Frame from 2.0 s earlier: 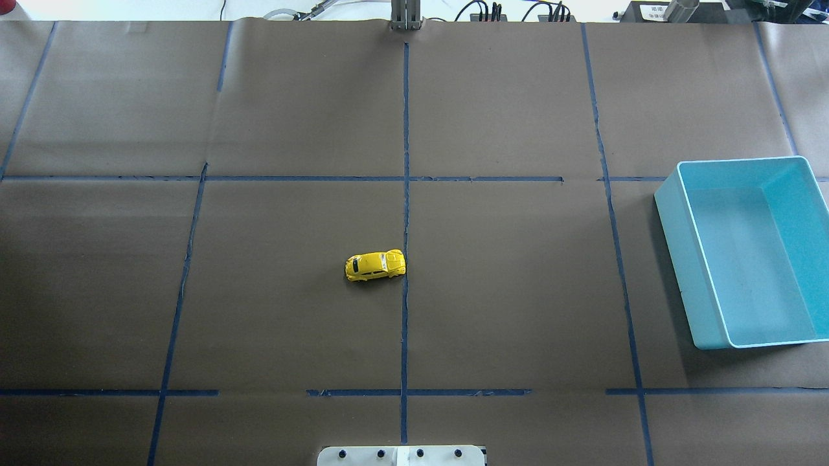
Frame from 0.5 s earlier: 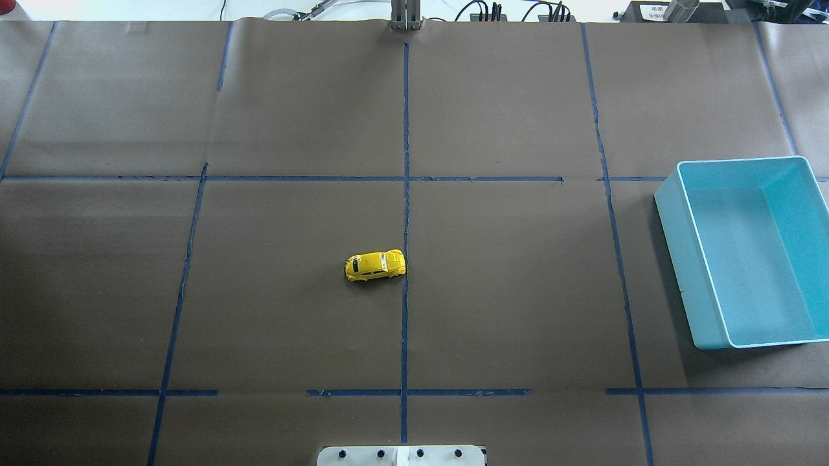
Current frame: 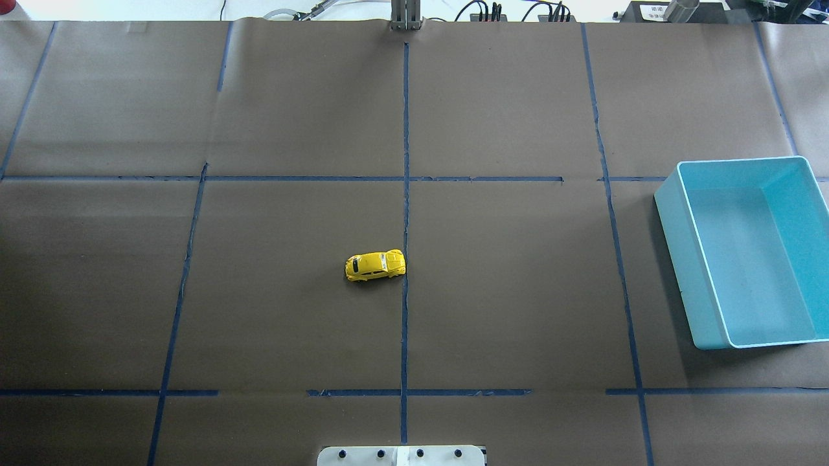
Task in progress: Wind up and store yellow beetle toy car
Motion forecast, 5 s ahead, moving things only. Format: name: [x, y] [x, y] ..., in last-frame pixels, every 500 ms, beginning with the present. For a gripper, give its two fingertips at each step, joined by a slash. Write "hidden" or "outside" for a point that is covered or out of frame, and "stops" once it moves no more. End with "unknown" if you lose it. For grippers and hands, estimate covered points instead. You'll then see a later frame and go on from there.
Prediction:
robot's left gripper: outside outside [50, 151]/[87, 190] [173, 181]/[192, 231] [245, 218]/[252, 271] [281, 233]/[282, 286] [324, 226]/[326, 276] [351, 225]/[354, 272] [360, 231]/[363, 277] [366, 242]/[369, 288] [367, 247]/[371, 292]

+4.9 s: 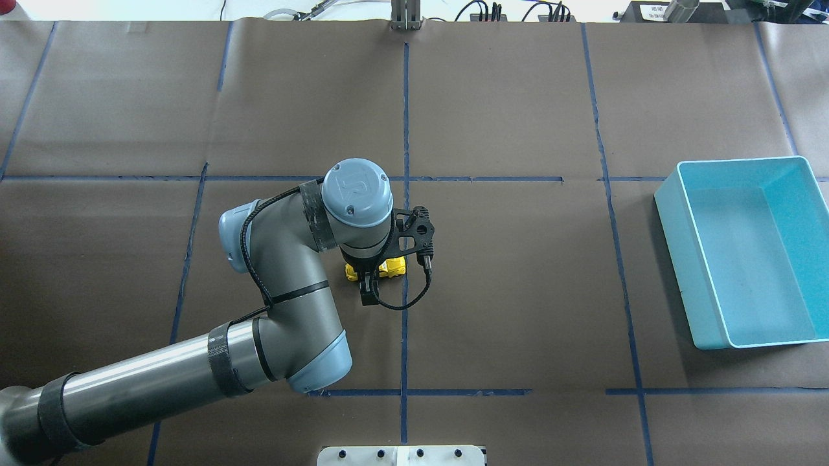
yellow beetle toy car: [376, 265] [376, 265] [376, 265] [376, 267] [376, 269] [376, 269] [380, 266] [385, 265] [384, 264] [373, 264] [354, 265]
robot's left gripper: [367, 246]/[370, 292] [372, 246]/[377, 291] [374, 247]/[378, 288] [375, 250]/[379, 286] [375, 259]/[377, 281] [376, 259]/[378, 281] [379, 256]/[380, 278] [387, 254]/[387, 276] [387, 253]/[387, 275] [380, 254]/[379, 276] [358, 254]/[357, 277]

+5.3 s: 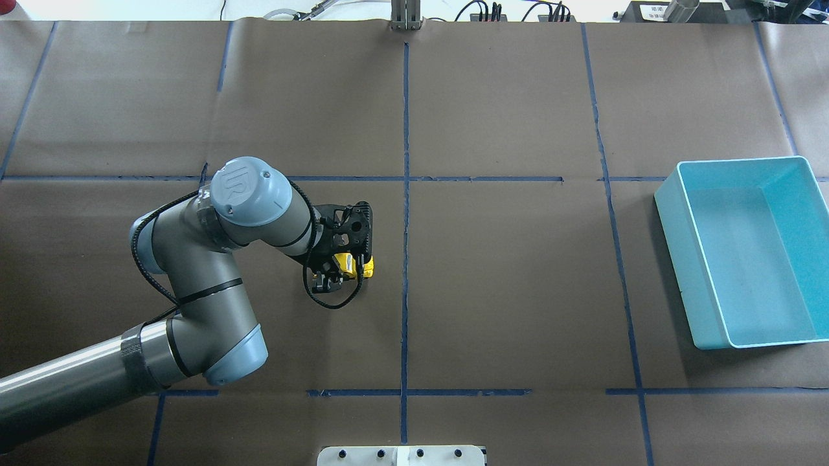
yellow beetle toy car: [345, 265] [321, 267] [289, 266] [254, 268] [266, 271] [431, 269] [621, 264] [632, 264] stops
robot's left gripper: [345, 255]/[344, 278] [323, 258]/[322, 280] [294, 256]/[292, 278] [240, 260]/[237, 282] [208, 246]/[197, 290] [201, 239]/[190, 286] [175, 226]/[174, 272] [129, 216]/[138, 260] [54, 185]/[80, 221] outside/[6, 198] outside

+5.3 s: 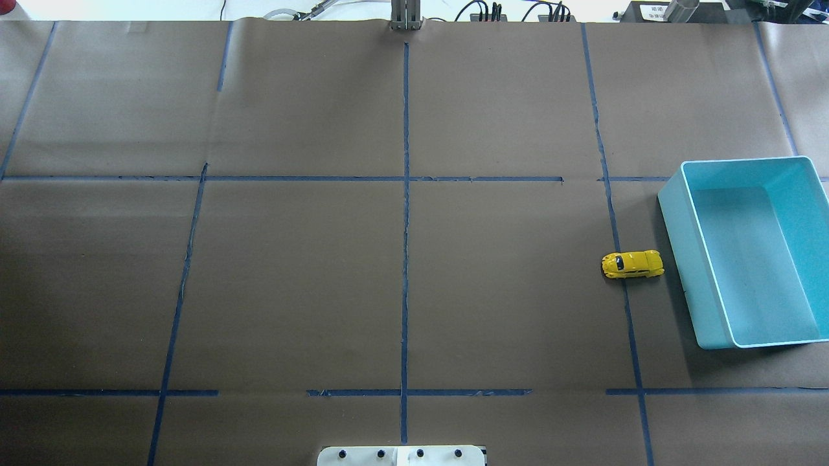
robot's right gripper: outside [811, 174]/outside [743, 191]/[769, 161] [718, 223]/[731, 182] [684, 253]/[689, 202] [674, 283]/[669, 231] [681, 281]/[667, 230] [659, 272]/[646, 223] [653, 284]/[639, 238] [652, 293]/[636, 247] [653, 293]/[638, 252]

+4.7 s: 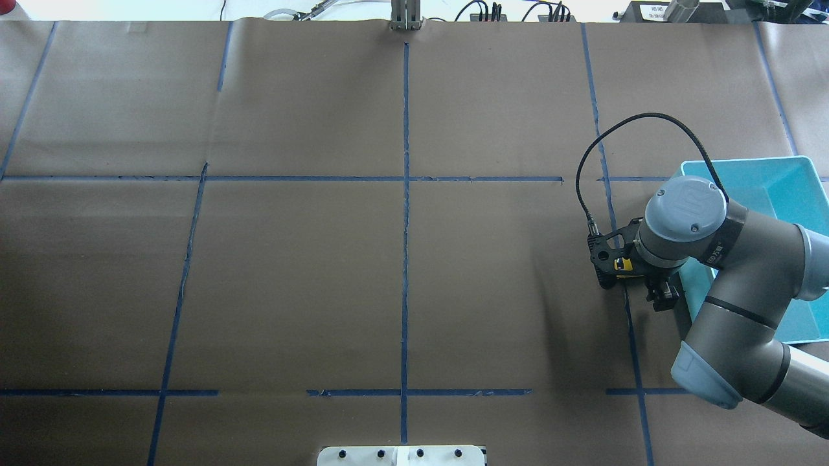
yellow beetle toy car: [632, 264] [634, 266] [642, 260] [667, 237] [730, 217] [745, 226] [757, 237] [768, 247] [760, 252] [749, 257] [740, 260]
robot's right gripper: [653, 294]/[638, 250] [646, 288]/[634, 251] [640, 273]/[632, 252] [664, 248]/[656, 225] [726, 227]/[715, 203] [781, 245]/[770, 221] [779, 256]/[770, 232] [778, 258]/[769, 235] [776, 268]/[762, 233] [775, 266]/[757, 219] [820, 219]/[814, 172]

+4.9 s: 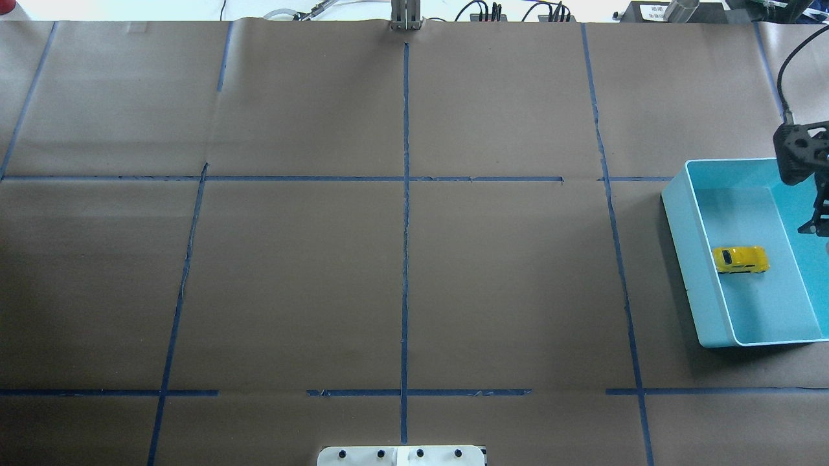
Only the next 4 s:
robot's right gripper: [809, 229]/[800, 181] outside outside outside outside outside stops

